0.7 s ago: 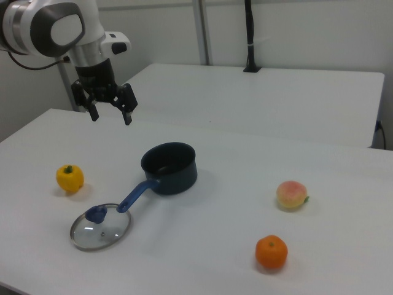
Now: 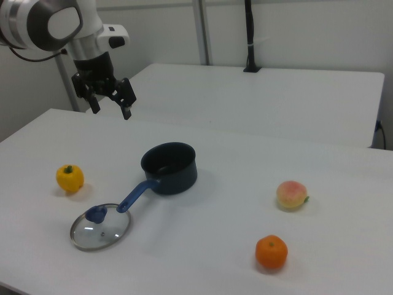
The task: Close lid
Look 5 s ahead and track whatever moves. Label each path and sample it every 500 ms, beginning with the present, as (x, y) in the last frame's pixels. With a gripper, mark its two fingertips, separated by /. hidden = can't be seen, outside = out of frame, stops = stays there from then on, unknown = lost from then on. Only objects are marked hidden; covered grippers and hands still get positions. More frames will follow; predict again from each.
glass lid with blue knob: (100, 227) (100, 227) (100, 227) (100, 227) (100, 227) (100, 227) (96, 227) (88, 227) (89, 214) (101, 185) (112, 156)
gripper: (128, 118)/(99, 112) (117, 127)/(88, 121) (101, 159)/(71, 152) (101, 190)/(71, 185) (101, 211)/(75, 206) (108, 218)/(84, 213) (109, 220)/(90, 216) (105, 220)/(89, 218) (88, 214)/(72, 213) (92, 170)/(76, 170) (114, 142)/(98, 142)

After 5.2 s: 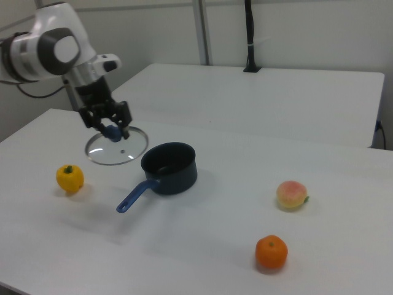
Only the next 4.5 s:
glass lid with blue knob: (117, 145) (148, 152) (160, 155) (163, 155) (165, 155) stops
gripper: (129, 138)/(112, 139) (161, 142)/(144, 145) (171, 146)/(154, 150) (173, 147)/(156, 151) (174, 148)/(158, 153) (177, 148)/(161, 153) (181, 141)/(156, 148) (163, 124)/(137, 127) (124, 114)/(99, 108) (110, 114)/(86, 104)

